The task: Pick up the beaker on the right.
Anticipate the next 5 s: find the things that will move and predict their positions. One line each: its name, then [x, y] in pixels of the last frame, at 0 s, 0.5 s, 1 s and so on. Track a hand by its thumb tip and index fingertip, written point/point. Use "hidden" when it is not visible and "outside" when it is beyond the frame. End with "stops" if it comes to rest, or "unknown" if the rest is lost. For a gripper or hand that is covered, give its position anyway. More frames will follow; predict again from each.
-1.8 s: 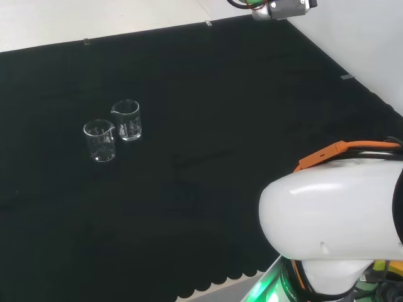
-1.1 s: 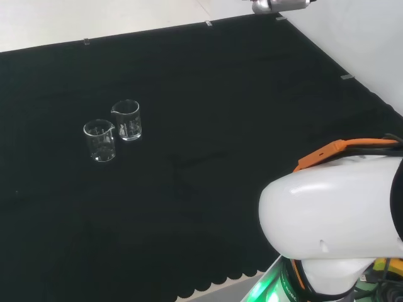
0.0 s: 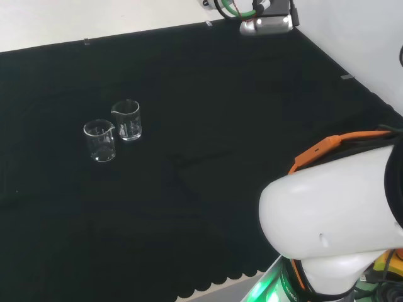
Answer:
five-fingered robot hand: outside [191, 23]/[195, 2] [188, 35]/[190, 17] [183, 46]/[184, 29] [172, 56]/[173, 36] [157, 86]/[154, 62] [152, 97]/[148, 73] [148, 105]/[144, 80] [143, 110]/[138, 83] [139, 114]/[133, 87] [136, 116]/[129, 89]

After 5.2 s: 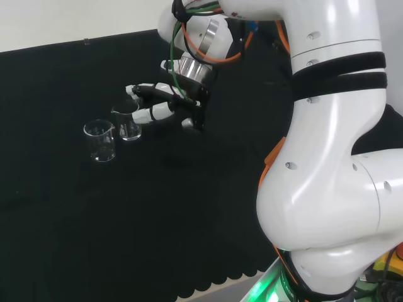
clear glass beaker: [128, 120] [128, 120] [128, 120] [127, 120] [127, 121] [126, 121] [126, 120] [126, 121] [126, 121] [130, 109] [137, 104]
five-fingered robot hand: [135, 117]/[128, 90] [131, 121]/[125, 93] [128, 121]/[122, 93] [126, 123]/[119, 95] [124, 124]/[117, 97] [123, 125]/[116, 99] [123, 125]/[116, 100] [123, 125]/[116, 101] [122, 126]/[117, 108] [124, 114]/[121, 96] [131, 109]/[127, 90]

